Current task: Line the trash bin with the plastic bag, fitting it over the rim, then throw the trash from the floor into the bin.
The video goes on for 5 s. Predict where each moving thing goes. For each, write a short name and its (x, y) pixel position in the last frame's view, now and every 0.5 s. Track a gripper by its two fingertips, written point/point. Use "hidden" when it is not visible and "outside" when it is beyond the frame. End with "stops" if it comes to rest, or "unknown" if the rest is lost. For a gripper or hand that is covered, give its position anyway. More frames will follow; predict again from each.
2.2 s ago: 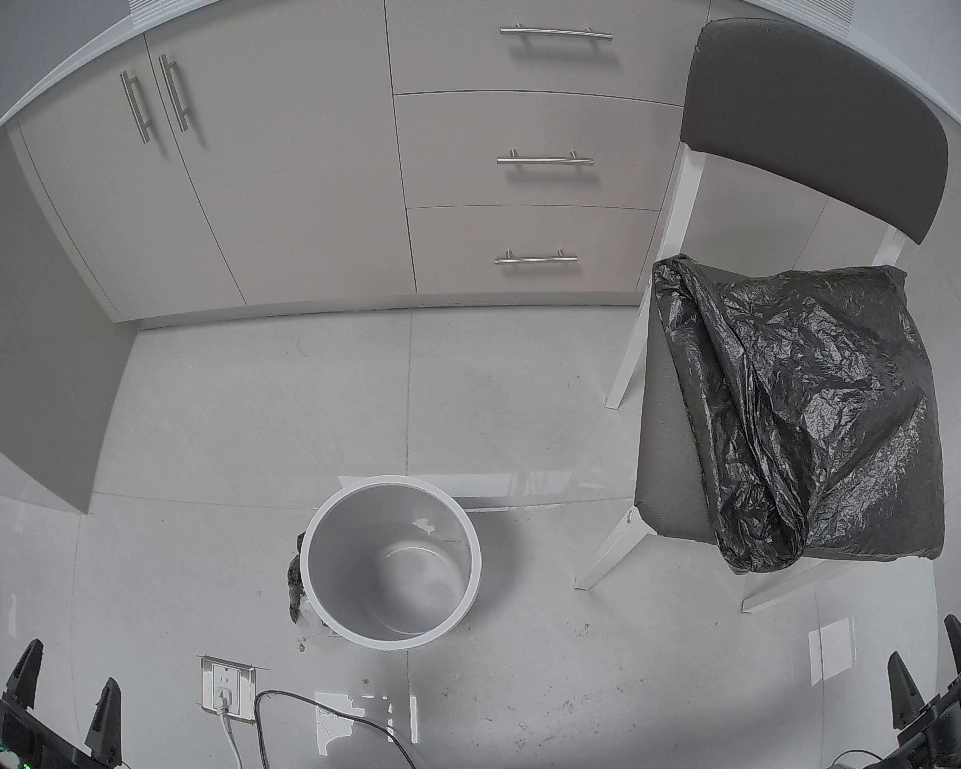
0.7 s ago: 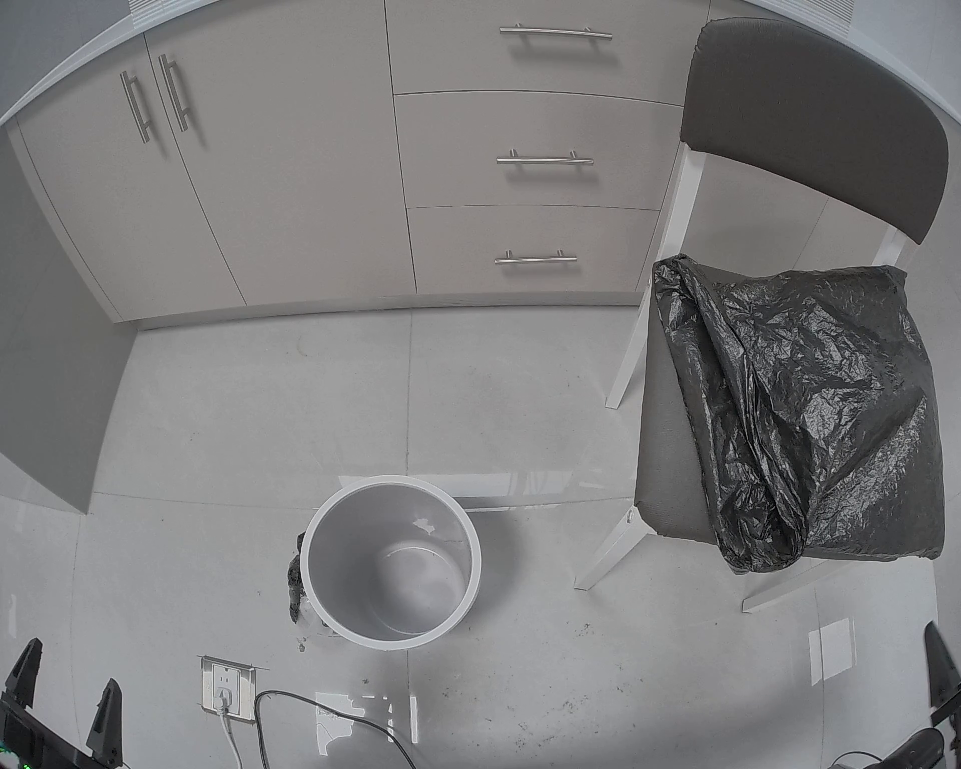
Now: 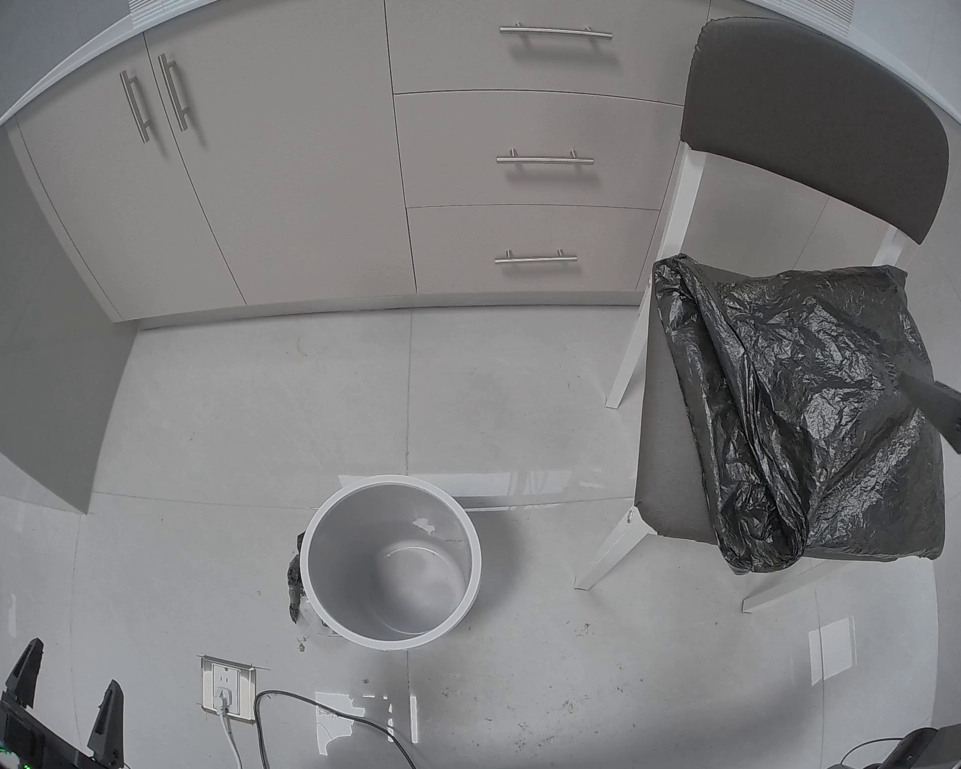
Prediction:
black plastic bag: (803, 408) (803, 408) (803, 408) (803, 408) (803, 408) (803, 408) (803, 408) (801, 410) (788, 419) (778, 433) (779, 466)
robot's left gripper: (43, 643)/(114, 683) outside/(31, 615) outside (38, 502)/(82, 498) (54, 507)/(106, 501) (56, 507)/(107, 502) (56, 508)/(105, 507) (60, 515)/(109, 514) (71, 522)/(113, 515) (116, 516)/(150, 509) (192, 478)/(238, 439)
robot's right gripper: (903, 372)/(935, 382) (781, 380)/(835, 391) (792, 461)/(844, 473) (787, 528)/(845, 544) (759, 533)/(822, 549) (757, 514)/(818, 541) (745, 502)/(808, 531) (771, 517)/(781, 522) (754, 493)/(757, 495) (732, 439)/(732, 440) (746, 500)/(745, 500)

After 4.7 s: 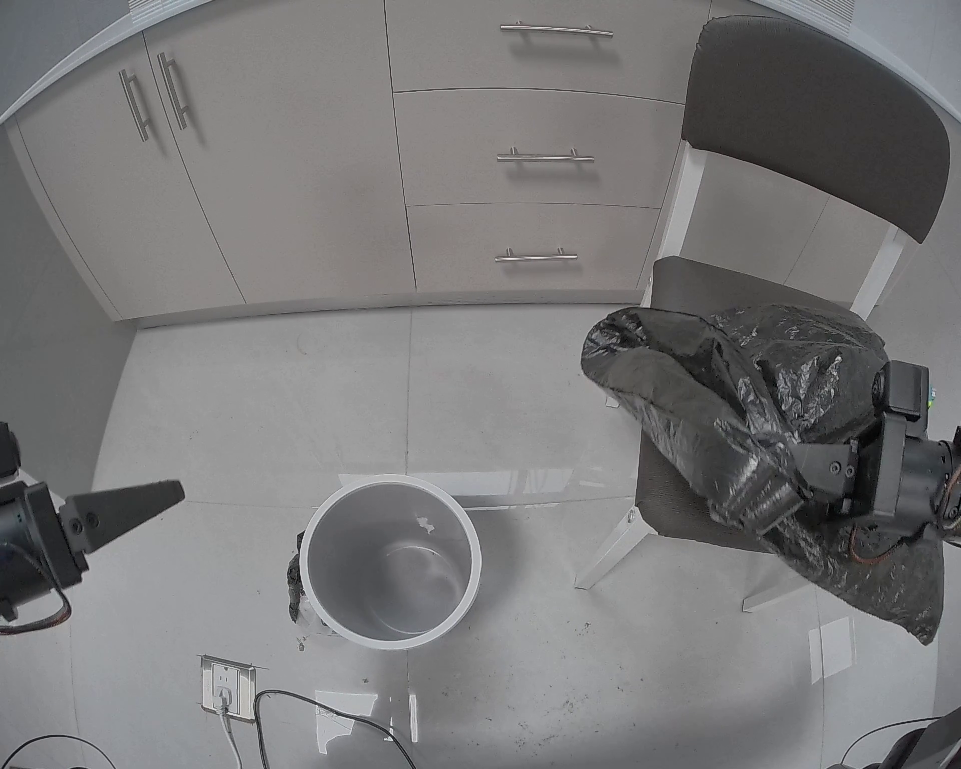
black plastic bag: (778, 446) (780, 479) (777, 492) (770, 492) (778, 479) (793, 439) (796, 434) (780, 447) (726, 458) (616, 464) (506, 470)
robot's left gripper: (137, 503)/(174, 487) (242, 467)/(296, 424) (366, 457)/(434, 407) (424, 444)/(492, 393) (498, 472)/(575, 417) (495, 480)/(571, 424) (505, 496)/(581, 443) (584, 437)/(587, 434) (526, 413)/(528, 410) (348, 327)/(349, 322) (250, 332)/(250, 327)
robot's right gripper: (740, 450)/(740, 452) (762, 468)/(760, 468) (783, 386)/(780, 386) (818, 360)/(812, 361) (830, 290)/(823, 293) (852, 225)/(846, 230) (848, 215)/(841, 220) (809, 221)/(804, 227) (725, 246)/(723, 251) (651, 287)/(652, 290) (644, 388)/(644, 388)

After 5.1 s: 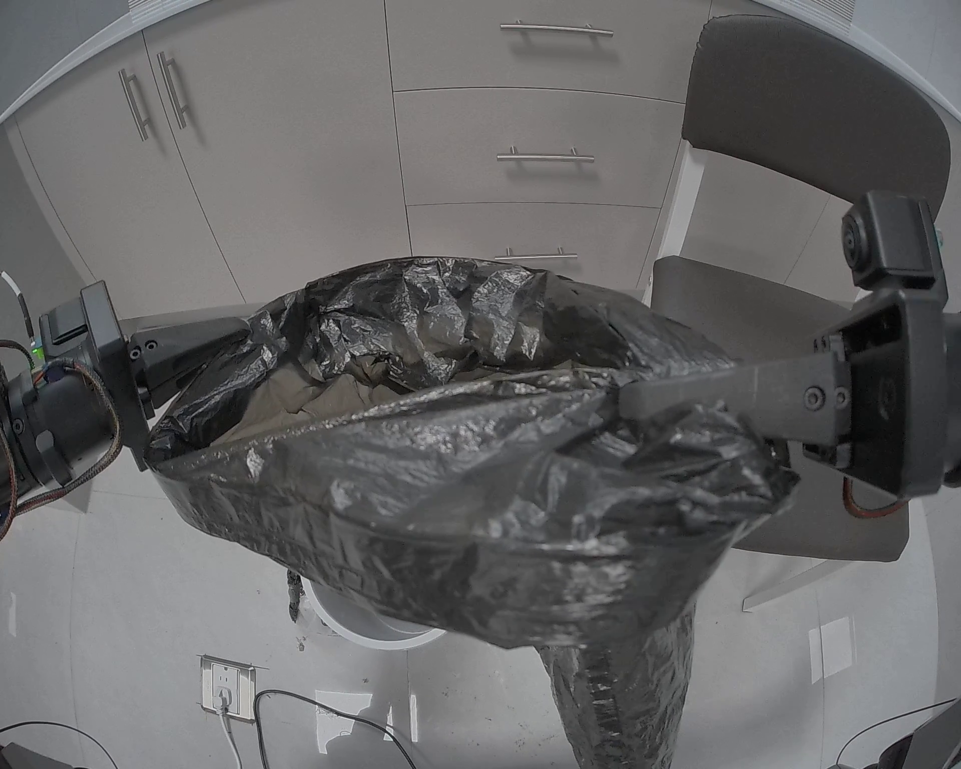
black plastic bag: (483, 472) (408, 478) (375, 504) (336, 527) (323, 538) (318, 526) (333, 526) (354, 530) (372, 540) (391, 548) (401, 550)
robot's left gripper: (240, 330)/(240, 326) (213, 325)/(213, 321) (207, 374)/(208, 370) (184, 404)/(185, 401) (181, 416)/(182, 413) (185, 417)/(186, 414) (205, 412)/(206, 409) (232, 428)/(233, 425) (255, 438)/(256, 436) (288, 447)/(290, 445) (300, 451)/(301, 449)
robot's right gripper: (629, 393)/(630, 393) (472, 410)/(478, 409) (379, 416)/(386, 415) (311, 499)/(317, 498) (298, 482)/(304, 481) (305, 487)/(310, 487) (336, 473)/(341, 473) (360, 471)/(364, 471) (375, 481)/(379, 481) (388, 489)/(392, 489) (399, 485)/(403, 485)

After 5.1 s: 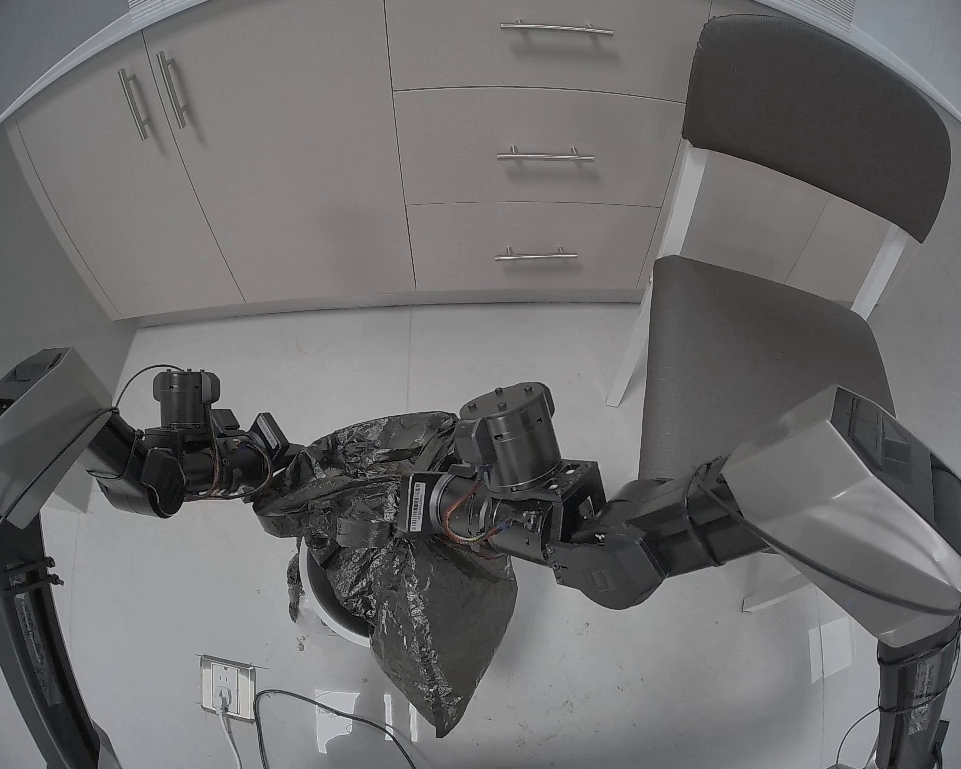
black plastic bag: (402, 550) (402, 550) (405, 551) (405, 563) (405, 573) stops
robot's left gripper: (304, 453)/(305, 451) (308, 462)/(309, 460) (292, 448)/(302, 436) (277, 477)/(318, 434) (269, 492)/(314, 453) (268, 509)/(315, 526) (281, 527)/(323, 584) (298, 523)/(338, 584) (320, 525)/(347, 567) (333, 552)/(334, 554) (330, 551)/(331, 554)
robot's right gripper: (402, 484)/(406, 484) (403, 484)/(407, 484) (405, 483)/(409, 483) (396, 492)/(400, 492) (368, 534)/(372, 534) (364, 533)/(368, 533) (359, 515)/(363, 514) (347, 493)/(352, 493) (340, 488)/(344, 487) (340, 490)/(345, 490) (314, 502)/(387, 492)

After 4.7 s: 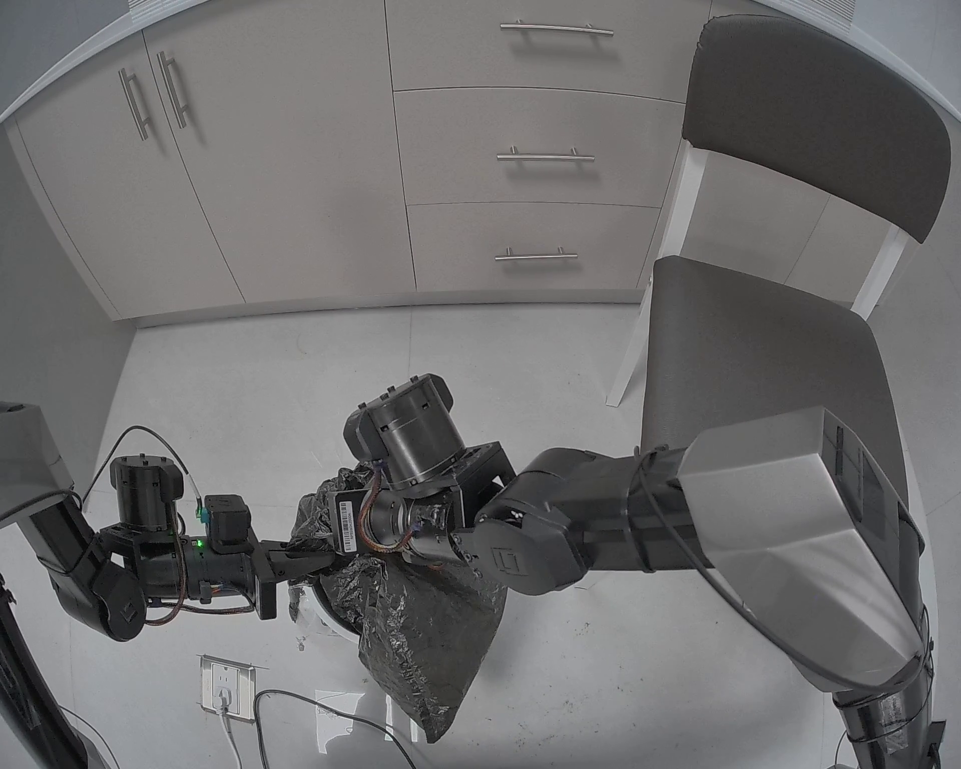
black plastic bag: (404, 580) (404, 578) (389, 571) (387, 569) (389, 567) (391, 566) (389, 563) (383, 550) (381, 533) (383, 535) (387, 548)
round gray trash bin: (390, 562) (390, 562) (390, 562) (390, 562) (390, 562) (390, 562) (390, 562) (390, 562) (390, 562) (401, 574) (413, 590)
robot's left gripper: (330, 553)/(332, 555) (327, 546)/(328, 548) (315, 519)/(316, 521) (314, 511)/(316, 512) (313, 502)/(315, 504) (314, 503)/(315, 504) (315, 504)/(316, 505) (315, 505)/(317, 506) (314, 506)/(316, 508) (316, 511)/(317, 512) (318, 514)/(319, 515)
robot's right gripper: (351, 508)/(356, 508) (317, 494)/(407, 483) (377, 579)/(466, 558) (372, 645)/(465, 621) (361, 674)/(451, 652) (376, 679)/(464, 661) (374, 656)/(449, 644) (400, 630)/(403, 629) (385, 571)/(388, 570) (439, 612)/(442, 612) (452, 640)/(455, 640)

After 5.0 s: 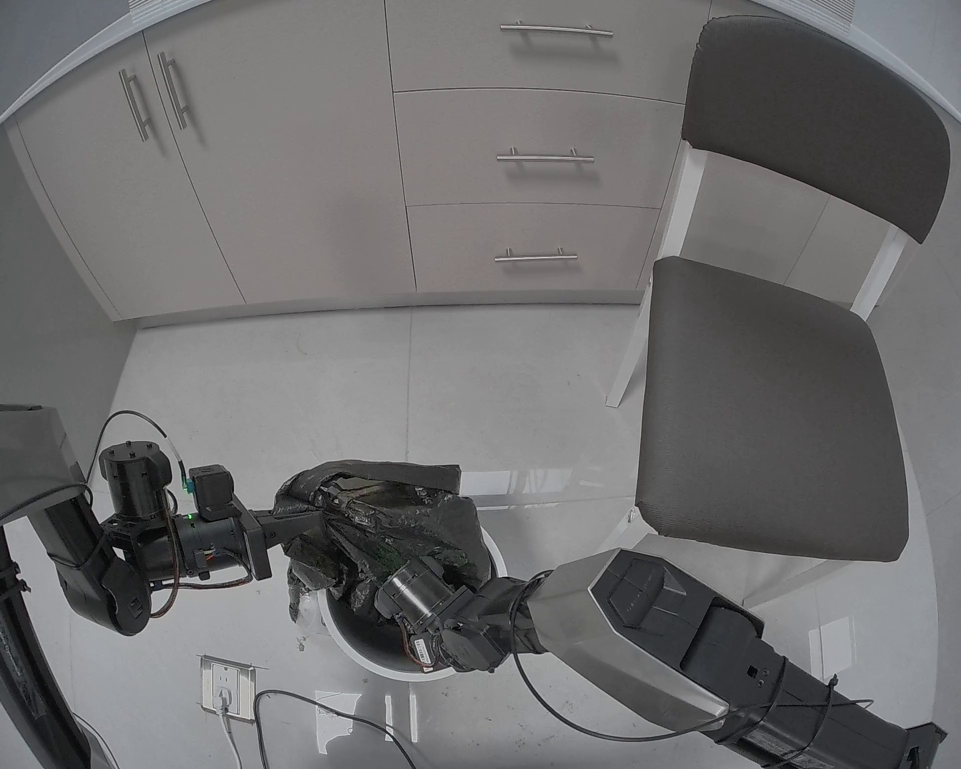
black plastic bag: (387, 548) (393, 571) (392, 562) (388, 550) (386, 541) (387, 545) (387, 547) (387, 547) (387, 548) (386, 553) (386, 559)
round gray trash bin: (413, 590) (438, 629) (417, 607) (407, 588) (398, 572) stops
robot's left gripper: (318, 514)/(319, 515) (319, 522)/(320, 523) (324, 525)/(325, 526) (329, 528)/(331, 529) (335, 528)/(336, 529) (339, 536)/(340, 538) (339, 537)/(340, 539) (337, 537)/(339, 538) (339, 538)/(340, 539) (353, 568)/(355, 570) (377, 627)/(378, 630)
robot's right gripper: (452, 640)/(455, 640) (476, 683)/(479, 681) (452, 665)/(454, 664) (426, 631)/(429, 630) (394, 626)/(419, 608) (371, 614)/(439, 569) (375, 552)/(454, 509) (426, 530)/(499, 491) (443, 580)/(508, 542) (437, 581)/(504, 545) (431, 528)/(508, 494)

